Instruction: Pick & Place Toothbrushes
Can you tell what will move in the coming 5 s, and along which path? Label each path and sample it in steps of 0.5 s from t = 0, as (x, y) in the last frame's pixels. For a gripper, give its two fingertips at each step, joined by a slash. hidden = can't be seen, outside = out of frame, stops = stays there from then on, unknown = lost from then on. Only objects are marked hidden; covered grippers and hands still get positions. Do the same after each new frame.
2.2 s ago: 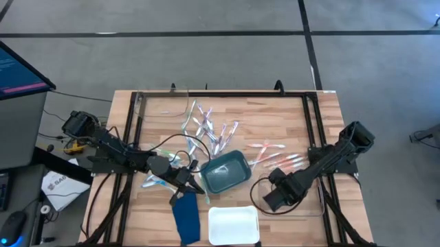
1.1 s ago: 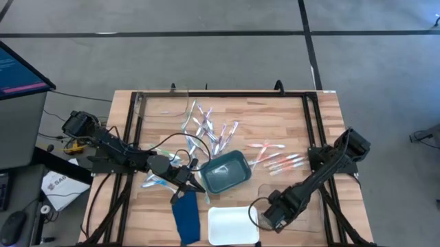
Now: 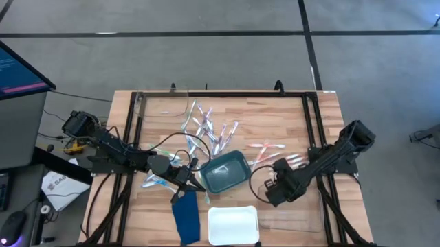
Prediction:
dark green tub: (225, 172) (225, 172) (225, 172) (226, 172) (227, 174) (228, 178) (229, 183) stops
robot's left gripper: (206, 192)/(206, 192) (206, 192)/(206, 192) (211, 171)/(211, 171) (214, 145)/(214, 145) (223, 159)/(223, 159) (225, 162)/(225, 163) (225, 167)/(225, 167) (225, 169)/(225, 169) (225, 157)/(225, 157) (225, 151)/(225, 151) (217, 142)/(217, 142)
robot's right gripper: (284, 176)/(284, 176) (283, 188)/(283, 188) (270, 158)/(270, 158) (260, 134)/(260, 134) (256, 140)/(256, 140) (254, 142)/(254, 142) (254, 142)/(254, 142) (254, 142)/(254, 142) (255, 141)/(255, 141) (241, 140)/(241, 140) (220, 136)/(220, 136)

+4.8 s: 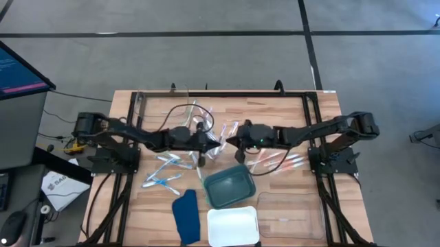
robot's left gripper: (220, 145)/(220, 145) (213, 136)/(213, 136) (208, 124)/(208, 124) (208, 120)/(208, 120) (216, 137)/(216, 137) (217, 143)/(217, 143) (217, 124)/(217, 124) (223, 122)/(223, 122) (225, 126)/(225, 127) (225, 130)/(225, 130) (225, 139)/(225, 139)
robot's right gripper: (225, 141)/(225, 141) (219, 135)/(219, 135) (223, 127)/(223, 127) (225, 124)/(225, 124) (229, 133)/(229, 133) (248, 125)/(248, 125) (251, 123)/(251, 123) (261, 126)/(261, 126) (261, 133)/(261, 132) (272, 134)/(272, 134) (271, 139)/(271, 138)

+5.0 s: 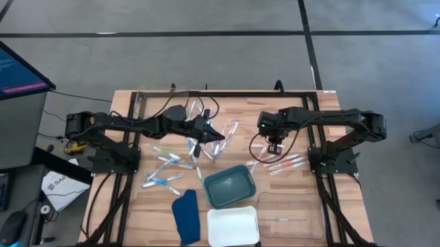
pink wrapped toothbrush: (266, 145) (266, 145) (266, 145) (266, 145) (266, 145) (266, 145) (267, 144) (265, 142) (262, 148) (272, 168) (283, 192)
robot's left gripper: (225, 139)/(225, 139) (223, 145)/(223, 146) stops
robot's right gripper: (271, 139)/(271, 138) (267, 145)/(268, 136) (271, 149)/(273, 141) (270, 148)/(272, 142) (269, 147)/(271, 142) (271, 150)/(274, 144) (271, 150)/(272, 147) (268, 145)/(268, 145) (260, 150)/(261, 150) (279, 172)/(280, 171) (291, 195)/(292, 194)

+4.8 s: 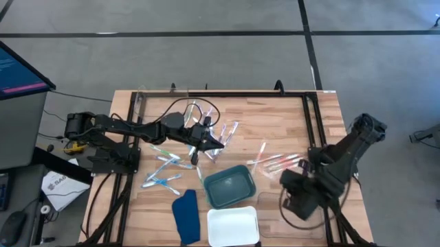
pink wrapped toothbrush: (278, 180) (291, 209) (284, 213) (283, 214) stops
robot's right gripper: (286, 185)/(286, 184) (303, 214)/(303, 213) (294, 216)/(294, 215) (298, 221)/(298, 221) (294, 220)/(294, 219) (293, 220)/(293, 219) (292, 219)/(295, 213) (296, 207)/(297, 200) (265, 164)/(269, 157) (261, 142)/(265, 136) (252, 144)/(254, 137)

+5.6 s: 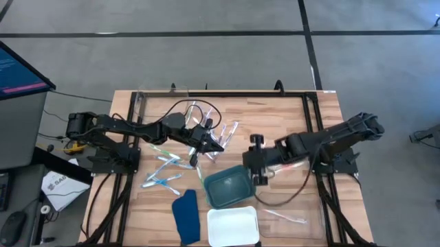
robot's right gripper: (244, 164)/(244, 157) (256, 149)/(258, 143) (262, 139)/(265, 134) (266, 141)/(268, 136) (277, 151)/(278, 145) (279, 158)/(281, 152) (266, 158)/(268, 152) (258, 156)/(259, 150) (263, 157)/(263, 152) (265, 161)/(266, 156) (264, 161)/(265, 156)

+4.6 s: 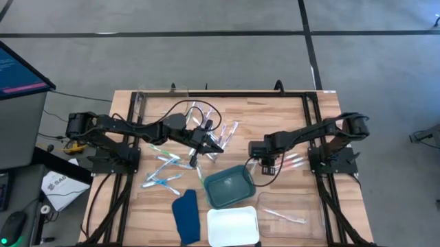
pink wrapped toothbrush: (265, 159) (264, 159) (264, 160) (263, 160) (258, 156) (252, 153) (248, 151) (246, 151) (250, 163) stops
robot's left gripper: (224, 152)/(224, 152) (224, 152)/(224, 152) (224, 152)/(224, 152) (224, 152)/(224, 152) (224, 152)/(224, 152) (224, 152)/(224, 152) (224, 152)/(224, 152) (224, 152)/(224, 152) (224, 152)/(224, 152) (220, 172)/(220, 172) (222, 159)/(220, 165)
robot's right gripper: (265, 161)/(265, 157) (263, 160)/(263, 156) (262, 160)/(262, 156) (264, 158)/(264, 158) (268, 156)/(268, 156) (252, 148)/(252, 147) (241, 148)/(241, 148) (237, 150)/(237, 150) (242, 167)/(242, 167) stops

